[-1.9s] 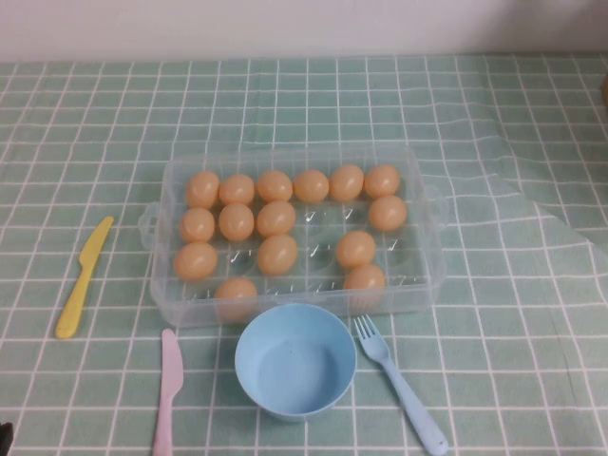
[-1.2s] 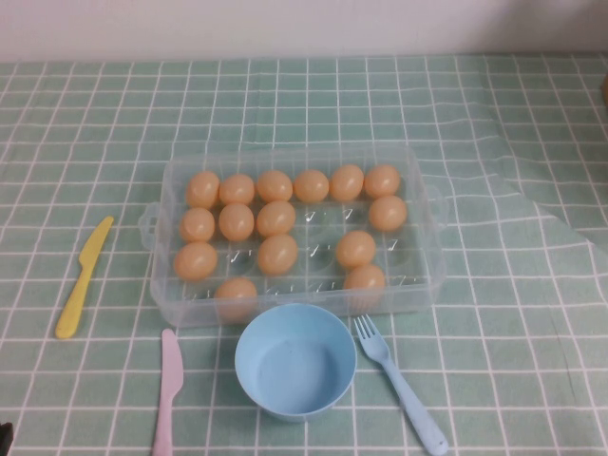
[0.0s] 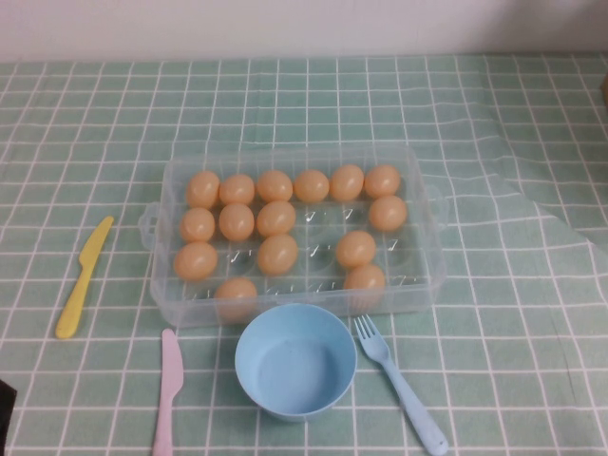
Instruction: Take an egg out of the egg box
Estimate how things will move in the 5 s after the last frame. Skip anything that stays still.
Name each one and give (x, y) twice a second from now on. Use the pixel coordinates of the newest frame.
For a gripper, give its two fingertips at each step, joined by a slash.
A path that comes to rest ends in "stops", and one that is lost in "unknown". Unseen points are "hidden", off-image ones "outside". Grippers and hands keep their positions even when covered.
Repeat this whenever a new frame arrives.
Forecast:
robot's left gripper: outside outside (84, 309)/(84, 309) (136, 258)/(136, 258) (221, 260)/(221, 260) (246, 250)/(246, 250) (215, 251)/(230, 263) (215, 238)/(236, 260) (225, 242)/(247, 268) (228, 258)/(248, 280) (225, 267)/(246, 288)

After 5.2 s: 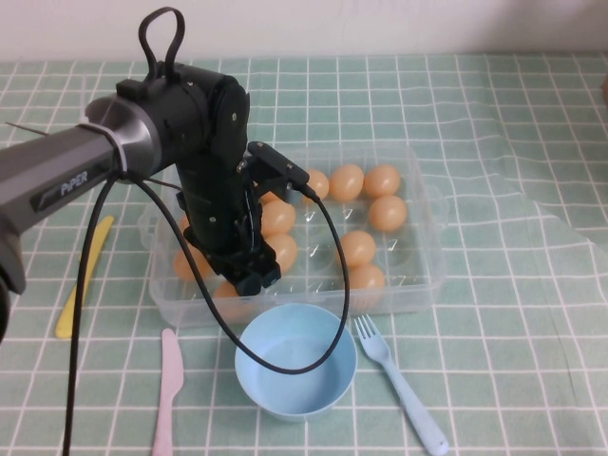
brown egg: (234, 300) (234, 301) (237, 296) (252, 326) (267, 356) (275, 368) (270, 370) stops
robot's left gripper: (226, 269)/(248, 289) (225, 283)/(249, 301) (230, 276)/(251, 292) (245, 204)/(268, 225) (272, 325)/(291, 353) (275, 349)/(291, 375) (270, 336)/(299, 378) (255, 264)/(265, 277) (177, 283)/(178, 284) (178, 310)/(178, 311) (41, 308)/(41, 308)

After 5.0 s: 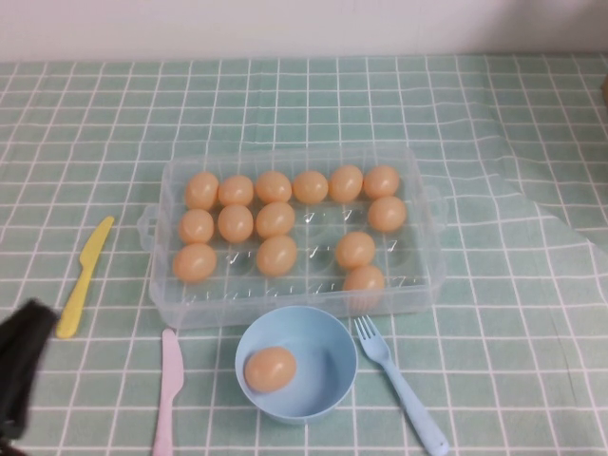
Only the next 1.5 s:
robot's left gripper: (41, 308)/(41, 308) outside outside outside

